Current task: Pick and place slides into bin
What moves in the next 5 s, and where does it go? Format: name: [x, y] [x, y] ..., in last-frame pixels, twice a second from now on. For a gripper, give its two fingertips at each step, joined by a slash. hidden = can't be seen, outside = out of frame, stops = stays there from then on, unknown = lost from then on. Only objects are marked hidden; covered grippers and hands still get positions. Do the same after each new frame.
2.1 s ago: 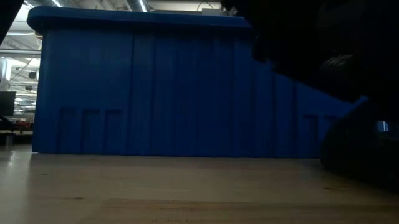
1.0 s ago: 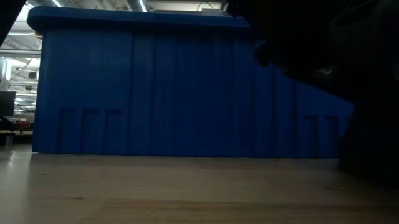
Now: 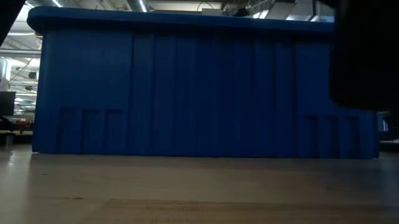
black slide sandal: [370, 57] hidden hidden hidden [199, 2] hidden [151, 1] [132, 7] hidden hidden hidden
right gripper: [371, 25]/[393, 19] outside outside outside outside outside outside outside [103, 26]/[118, 26] [88, 35]/[105, 35] [79, 40]/[96, 40]

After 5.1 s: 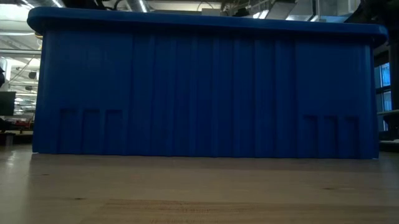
left gripper: outside outside outside outside outside outside outside [87, 15]/[78, 26] [86, 15]/[77, 27] [85, 15]/[75, 27] [79, 16]/[71, 30]
right gripper: [78, 41]/[95, 41] [76, 45]/[95, 45] [73, 46]/[99, 46] [72, 48]/[102, 48] [83, 38]/[112, 38] [97, 22]/[126, 22] outside outside outside [334, 26]/[349, 34] [324, 28]/[341, 38]

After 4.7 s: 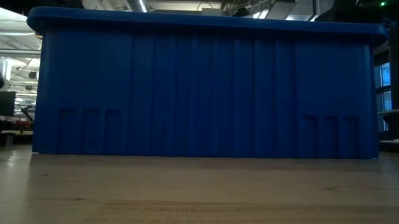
left gripper: [84, 15]/[75, 27] [76, 17]/[69, 31] [67, 22]/[61, 37] [62, 29]/[57, 44] [57, 35]/[53, 51] [55, 38]/[51, 56] [54, 41]/[50, 61] [52, 44]/[49, 65] stops
right gripper: [324, 26]/[342, 34] [324, 30]/[340, 40] [322, 32]/[338, 45] [334, 36]/[347, 49] [344, 39]/[354, 53] [345, 39]/[355, 54] [346, 39]/[355, 54] [348, 41]/[356, 56] [355, 45]/[362, 61] [358, 47]/[363, 63] [360, 49]/[364, 67]

